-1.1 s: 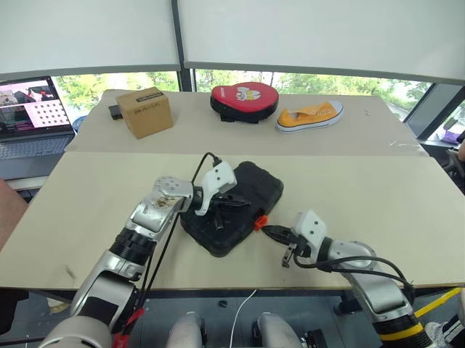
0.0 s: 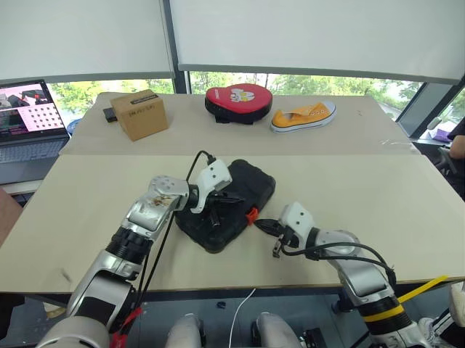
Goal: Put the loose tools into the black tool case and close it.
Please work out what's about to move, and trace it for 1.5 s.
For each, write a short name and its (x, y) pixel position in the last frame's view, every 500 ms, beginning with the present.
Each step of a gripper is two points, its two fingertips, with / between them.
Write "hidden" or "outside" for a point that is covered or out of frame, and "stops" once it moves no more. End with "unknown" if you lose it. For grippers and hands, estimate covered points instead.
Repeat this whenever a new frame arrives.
left gripper: (245, 199)/(243, 201) (218, 197)/(223, 206) (184, 194)/(197, 213) (138, 212)/(156, 235)
right gripper: (254, 221)/(254, 223) (271, 218)/(267, 228) (295, 211)/(285, 231) (318, 211)/(305, 240)

